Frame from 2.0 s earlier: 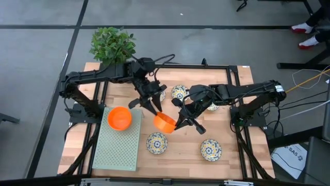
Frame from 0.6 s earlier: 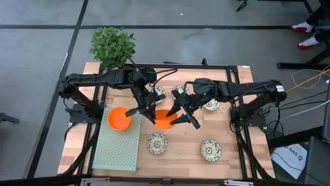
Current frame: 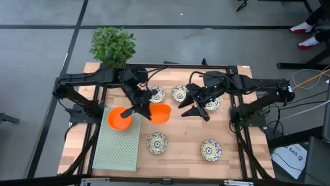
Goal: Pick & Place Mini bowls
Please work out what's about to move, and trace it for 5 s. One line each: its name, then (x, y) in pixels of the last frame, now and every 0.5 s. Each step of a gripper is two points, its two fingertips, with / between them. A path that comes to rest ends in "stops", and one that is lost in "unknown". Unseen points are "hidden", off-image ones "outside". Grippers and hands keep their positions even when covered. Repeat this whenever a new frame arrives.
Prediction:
orange plastic bowl: (159, 113) (141, 107) (121, 112) (120, 115) stops
robot's left gripper: (151, 120)/(151, 120) (137, 116)/(137, 116) (118, 120)/(118, 120) (118, 124)/(118, 125) (119, 124)/(119, 124) (122, 123)/(122, 124) (121, 123)/(121, 127) (119, 127)/(119, 127) (121, 125)/(121, 125) (121, 124)/(121, 124) (120, 124)/(121, 127)
robot's right gripper: (181, 114)/(179, 106) (184, 113)/(184, 106) (185, 108)/(186, 101) stops

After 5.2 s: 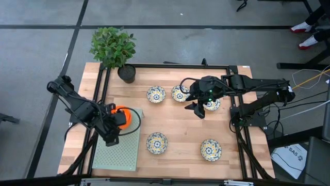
robot's left gripper: (121, 125)/(121, 129) (120, 125)/(120, 127) (122, 128)/(122, 128) (123, 127)/(123, 127) (121, 122)/(122, 126) (126, 105)/(127, 109) (129, 99)/(130, 104) (129, 94)/(131, 98) (132, 92)/(134, 96) (134, 90)/(135, 94) (130, 83)/(131, 87)
robot's right gripper: (185, 106)/(186, 99) (185, 107)/(186, 99) (185, 107)/(186, 99) (185, 107)/(186, 99) (185, 107)/(186, 99) (191, 111)/(191, 104) (205, 104)/(206, 99) (205, 107)/(206, 102) stops

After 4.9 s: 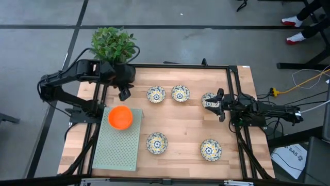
orange plastic bowl: (120, 117) (120, 117) (120, 117) (120, 117) (120, 117) (120, 118) (121, 123) (123, 128) (124, 131) (124, 131) (124, 126)
orange plastic bowl: (120, 119) (120, 119) (120, 119) (120, 119) (120, 119) (120, 120) (121, 125) (123, 130) (124, 133) (124, 132) (124, 127)
robot's left gripper: (132, 83)/(133, 86) (128, 88)/(128, 92) (119, 92)/(119, 97) (121, 95)/(120, 99) (120, 92)/(119, 96) (121, 99)/(120, 103) (122, 106)/(120, 110) (120, 116)/(118, 119) (116, 124)/(113, 127) (126, 120)/(123, 123) (123, 123)/(119, 126)

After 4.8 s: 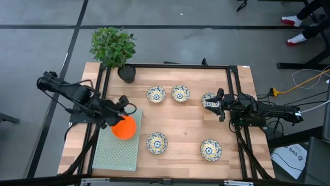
orange plastic bowl: (124, 127) (124, 126) (124, 126) (126, 130) (123, 141) (122, 143) (122, 143) (122, 143) (117, 145) (114, 147) (114, 147)
orange plastic bowl: (124, 128) (124, 127) (124, 127) (126, 131) (123, 142) (122, 144) (122, 144) (122, 144) (117, 146) (114, 148) (114, 148)
robot's left gripper: (128, 116)/(125, 119) (124, 117)/(120, 120) (136, 105)/(134, 109) (134, 115)/(131, 118) (123, 126)/(120, 129) (132, 113)/(130, 117) (141, 122)/(138, 126) (146, 135)/(144, 139) (141, 134)/(140, 138) (136, 131)/(134, 136) (124, 120)/(123, 124)

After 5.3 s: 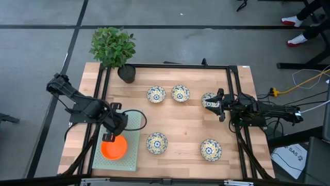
orange plastic bowl: (114, 147) (113, 151) (112, 153) stops
orange plastic bowl: (114, 148) (113, 152) (112, 154) stops
robot's left gripper: (120, 123)/(119, 127) (116, 132)/(114, 136) (117, 130)/(116, 134) (130, 114)/(129, 119) (139, 96)/(139, 100) (145, 96)/(145, 100) (158, 94)/(158, 98) (159, 96)/(159, 102) (158, 100)/(157, 105) (157, 101)/(157, 106) (157, 101)/(157, 101)

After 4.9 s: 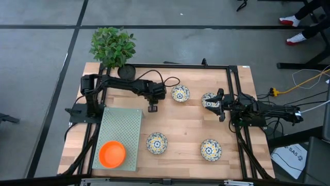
blue and yellow patterned mini bowl: hidden hidden (158, 92) (148, 102) (131, 108) (121, 112) (118, 115) (120, 118) (121, 120) (120, 121) (119, 124)
robot's left gripper: (157, 101)/(157, 102) (158, 100)/(158, 100) (156, 101)/(156, 101) (144, 112)/(144, 113) (124, 118)/(124, 118) (114, 123)/(113, 124) (117, 126)/(117, 126) (118, 129)/(117, 130) (117, 129)/(115, 132) (117, 126)/(114, 131) (119, 129)/(115, 134)

